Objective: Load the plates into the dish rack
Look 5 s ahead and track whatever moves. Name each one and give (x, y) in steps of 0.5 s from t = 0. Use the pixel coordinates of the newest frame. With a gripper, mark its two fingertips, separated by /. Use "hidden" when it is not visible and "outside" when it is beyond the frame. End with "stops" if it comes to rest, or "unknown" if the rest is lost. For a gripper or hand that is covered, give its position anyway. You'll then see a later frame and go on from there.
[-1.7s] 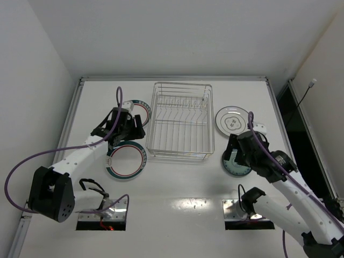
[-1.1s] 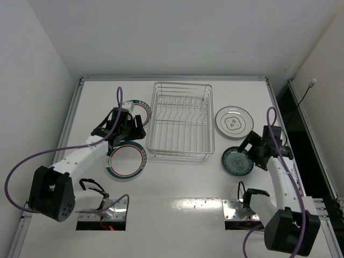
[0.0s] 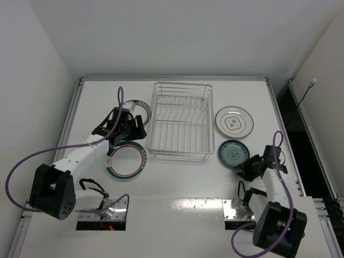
small teal patterned plate: (234, 154) (232, 152) (232, 152) (232, 150) (231, 150) (229, 150) (228, 150) (227, 149) (226, 149) (226, 150) (232, 141)
robot's right gripper: (235, 168)/(236, 171) (238, 166)/(238, 166) (237, 164)/(238, 168) (235, 164)/(236, 168) (239, 166)/(239, 166) (238, 159)/(241, 165) (232, 155)/(236, 162) (234, 159)/(236, 161) (235, 159)/(235, 160) (235, 158)/(236, 158) (242, 153)/(242, 153)

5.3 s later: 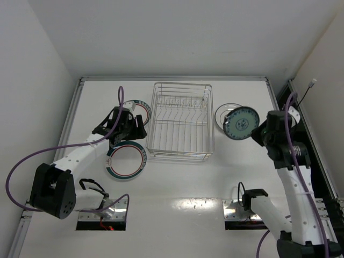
small teal patterned plate: (241, 123) (222, 101) (212, 100) (205, 104) (203, 108) stops
white plate with thin dark rim: (234, 119) (234, 119) (234, 119) (234, 119) (234, 119) (234, 119) (234, 117) (234, 114) (233, 114) (232, 112) (237, 102)
robot's right gripper: (253, 131)/(253, 131) (234, 102)/(234, 102) (223, 98)/(223, 98) (213, 102)/(213, 102) (237, 103)/(243, 105) (240, 138)/(244, 144) (234, 134)/(237, 139) (237, 130)/(239, 135) (239, 125)/(241, 131) (238, 123)/(238, 124) (251, 110)/(251, 110)

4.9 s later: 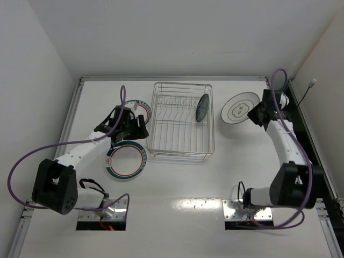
small teal patterned plate: (203, 108) (203, 108) (203, 108) (203, 108) (203, 108) hidden (196, 111) (196, 111) (196, 111) (198, 110) (199, 110)
white plate with thin dark rim: (240, 108) (223, 80) (203, 95) (199, 96) (199, 99) (196, 109) (191, 106) (191, 106) (191, 106) (194, 106) (196, 105)
wire dish rack: (181, 121) (181, 121) (181, 121) (181, 121) (181, 121) (179, 121) (170, 120) (170, 120) (171, 120) (174, 120) (176, 121)
robot's left gripper: (139, 135)/(148, 134) (139, 135)/(148, 134) (139, 135)/(148, 134) (139, 135)/(148, 134) (139, 135)/(148, 134) (137, 134)/(147, 133) (108, 135)/(126, 127) (96, 144)/(111, 131) (100, 164)/(112, 149) (102, 165)/(114, 151) (109, 163)/(121, 149)
robot's right gripper: (250, 115)/(250, 116) (234, 85)/(234, 85) (211, 92)/(211, 92) (209, 90)/(209, 90) (210, 89)/(210, 89) (205, 99)/(206, 99) (198, 91)/(213, 91) (193, 141)/(205, 140) (193, 153)/(200, 152) (206, 147)/(214, 148) (208, 132)/(218, 134)

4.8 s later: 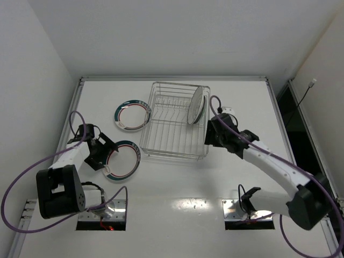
plate with green and red rim: (121, 160) (123, 162) (123, 162) (123, 162) (130, 157) (136, 149) (126, 127) (144, 122) (164, 124) (187, 100) (202, 92)
wire dish rack: (176, 121) (176, 121) (176, 121) (176, 121) (181, 122) (187, 124) stops
robot's left gripper: (106, 165)/(118, 151) (109, 162)/(121, 148) (113, 178)/(124, 162) (116, 188)/(126, 171) (126, 178)/(129, 173) (130, 164)/(130, 164) (117, 136)/(117, 136) (133, 132)/(133, 132) (151, 135)/(151, 135) (151, 137)/(158, 130) (117, 134)/(131, 124)
robot's right gripper: (207, 139)/(217, 140) (209, 132)/(219, 134) (210, 138)/(220, 139) (210, 141)/(220, 142) (215, 144)/(226, 145) (217, 145)/(229, 146) (214, 144)/(225, 146) (188, 136)/(197, 138) (175, 134)/(182, 137) (187, 115)/(188, 116) (208, 96)/(209, 96)

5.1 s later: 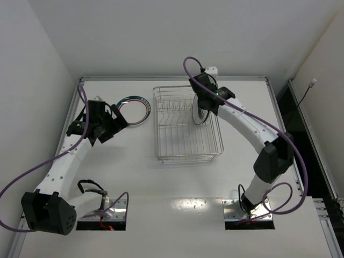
plate with green and red rim: (203, 96) (197, 99) (194, 103) stops
plate with green and red rim: (132, 111) (132, 111) (132, 111) (132, 111) (132, 111) (135, 109) (131, 102) (133, 87) (162, 96) (179, 108) (191, 102)
robot's left gripper: (115, 134)/(128, 125) (111, 137)/(124, 126) (113, 139)/(126, 129) (122, 143)/(132, 133) (126, 140)/(135, 129) (129, 126)/(132, 121) (129, 120)/(129, 120) (119, 98)/(119, 98) (153, 115)/(153, 115) (164, 132)/(166, 128) (134, 130)/(142, 125)
robot's right gripper: (208, 101)/(209, 101) (203, 102)/(204, 102) (199, 104)/(200, 104) (191, 110)/(202, 109) (207, 92)/(225, 94) (206, 113)/(223, 115) (211, 115)/(228, 117) (186, 120)/(202, 120) (178, 116)/(191, 119) (184, 116)/(185, 116) (203, 93)/(204, 94)

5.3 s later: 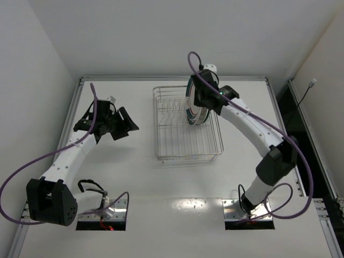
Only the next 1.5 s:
plate with green and red rim: (197, 96) (192, 99) (189, 105) (189, 105)
robot's left gripper: (130, 133)/(138, 128) (125, 134)/(133, 129) stops
robot's right gripper: (199, 99)/(201, 100) (198, 101)/(199, 101) (189, 105)/(197, 104) (204, 92)/(227, 93)

